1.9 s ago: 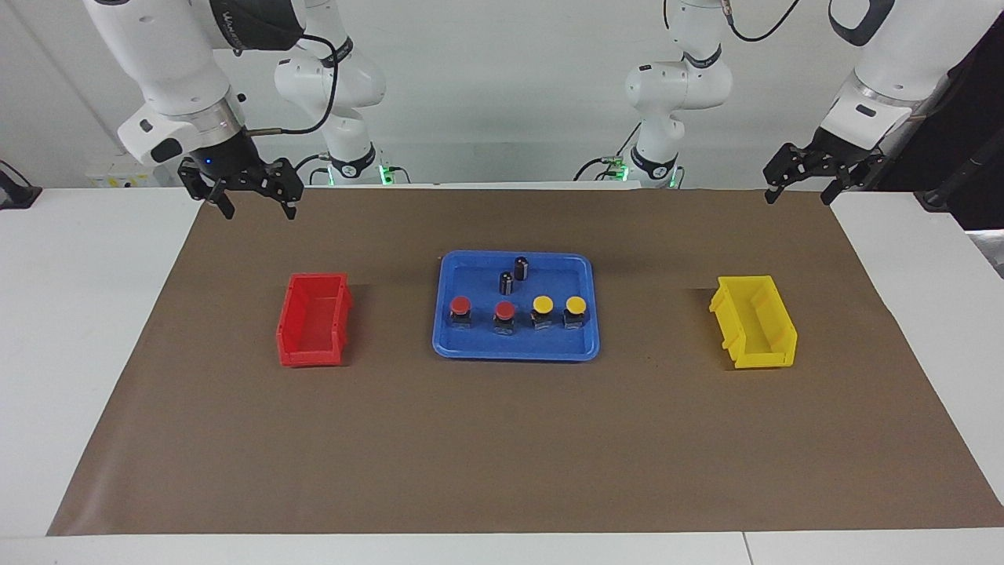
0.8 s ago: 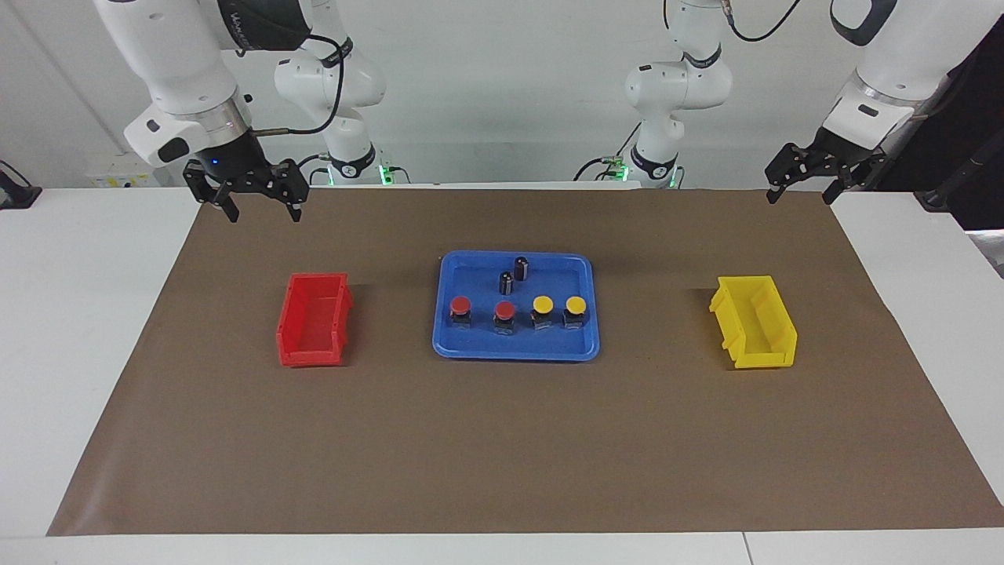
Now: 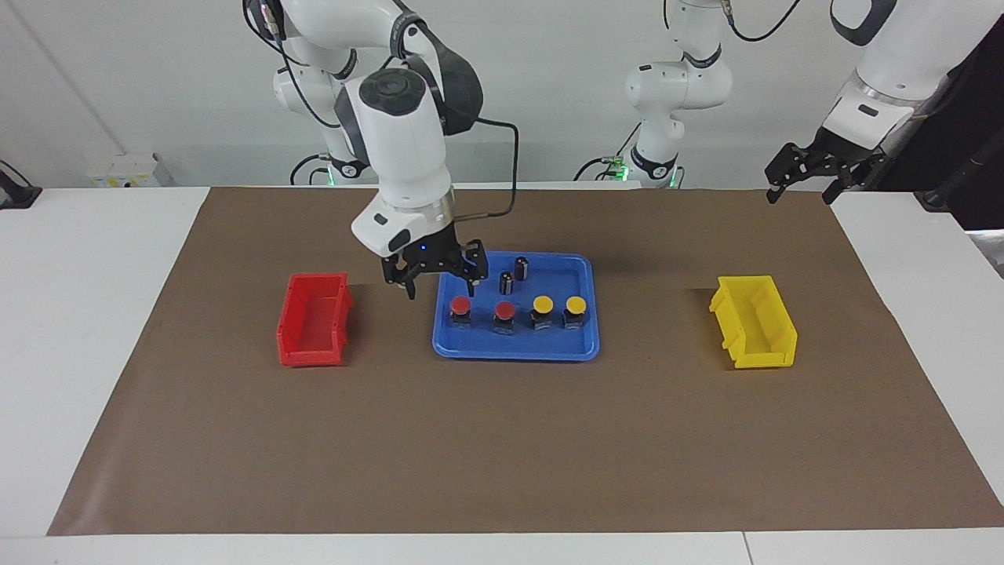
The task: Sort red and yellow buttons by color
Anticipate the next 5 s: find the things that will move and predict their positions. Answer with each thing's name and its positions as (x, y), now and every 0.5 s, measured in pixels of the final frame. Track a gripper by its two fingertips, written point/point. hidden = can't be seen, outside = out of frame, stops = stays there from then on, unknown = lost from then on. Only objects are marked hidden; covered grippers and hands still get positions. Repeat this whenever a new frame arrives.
red push button: (460, 312) (460, 312) (460, 312) (460, 312) (455, 306) (337, 297) (307, 306) stops
yellow push button: (574, 312) (574, 312) (574, 312) (574, 312) (574, 312) (574, 312) (574, 312) (574, 312) (589, 310) (726, 292) (766, 296)
robot's left gripper: (774, 200)/(826, 200) (774, 200)/(826, 200) (774, 200)/(826, 200) (771, 199)/(823, 200) (772, 198)/(824, 197) (645, 264)/(676, 260) (568, 305)/(597, 299) (560, 309)/(588, 304) (565, 311)/(582, 307) (712, 278)/(732, 275) (765, 295)/(783, 292)
robot's right gripper: (414, 296)/(468, 294) (441, 319)/(487, 319) (443, 319)/(480, 319) (451, 315)/(479, 315) (447, 309)/(464, 310) (333, 300)/(351, 299) (298, 308)/(316, 307) (309, 312)/(326, 311) (302, 311)/(319, 309) (298, 310)/(324, 308) (285, 297)/(319, 293)

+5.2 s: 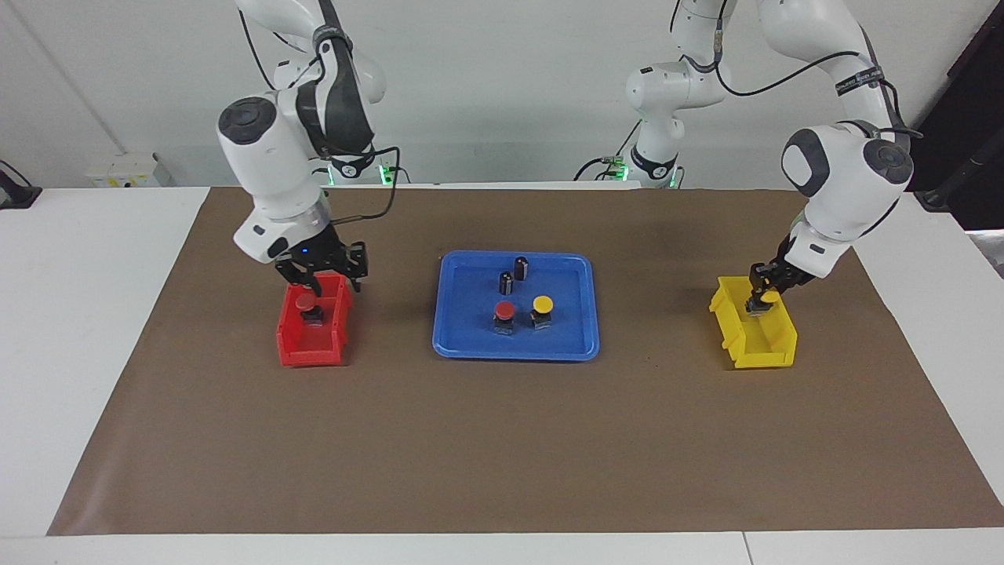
red push button: (504, 317) (504, 317) (504, 317) (504, 317) (499, 319) (443, 322) (350, 325) (309, 329) (317, 333) stops
yellow push button: (541, 312) (541, 312) (541, 312) (541, 312) (541, 312) (541, 312) (541, 312) (541, 312) (543, 312) (672, 300) (769, 312)
robot's left gripper: (759, 297)/(776, 295) (746, 302)/(763, 300) (749, 299)/(775, 296) (780, 247)/(828, 244) (756, 248)/(805, 245) (719, 270)/(764, 263) (538, 296)/(577, 287) (524, 310)/(560, 300) (532, 312)/(549, 308) (662, 296)/(682, 292) (771, 305)/(791, 304)
robot's right gripper: (311, 294)/(347, 289) (451, 299)/(484, 297) (480, 310)/(511, 309) (489, 314)/(519, 312) (492, 317)/(512, 316) (383, 320)/(406, 319) (301, 322)/(323, 320) (293, 326)/(315, 324) (306, 330)/(326, 327) (298, 327)/(332, 323) (254, 283)/(304, 276)

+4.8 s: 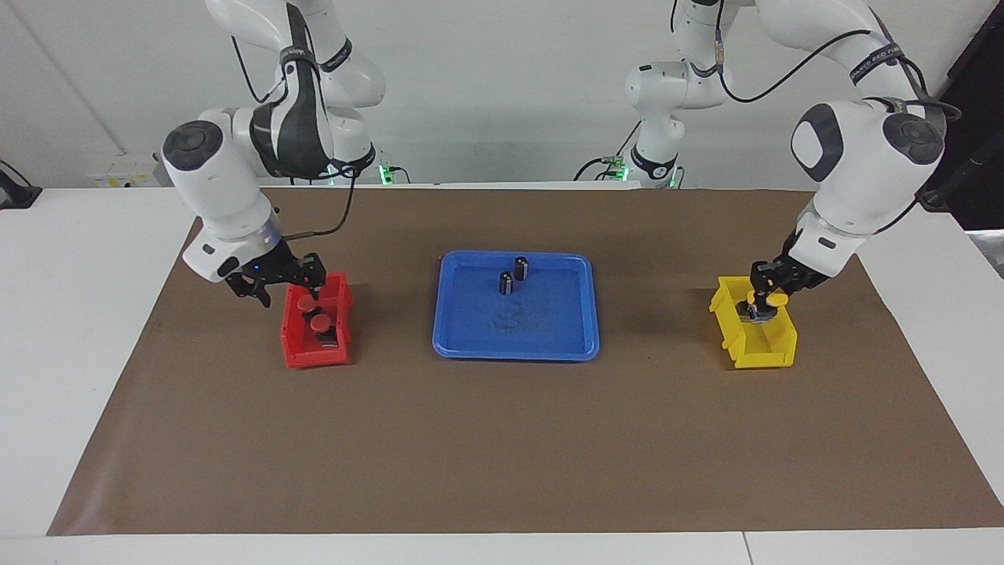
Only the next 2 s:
yellow push button: (769, 308) (770, 319) (765, 330) stops
robot's left gripper: (756, 300)/(776, 298) (768, 312)/(788, 312) (757, 327)/(776, 327) (751, 331)/(779, 331) (777, 279)/(827, 280)
robot's right gripper: (273, 308)/(316, 302) (222, 228)/(279, 224) (194, 217)/(254, 215) stops

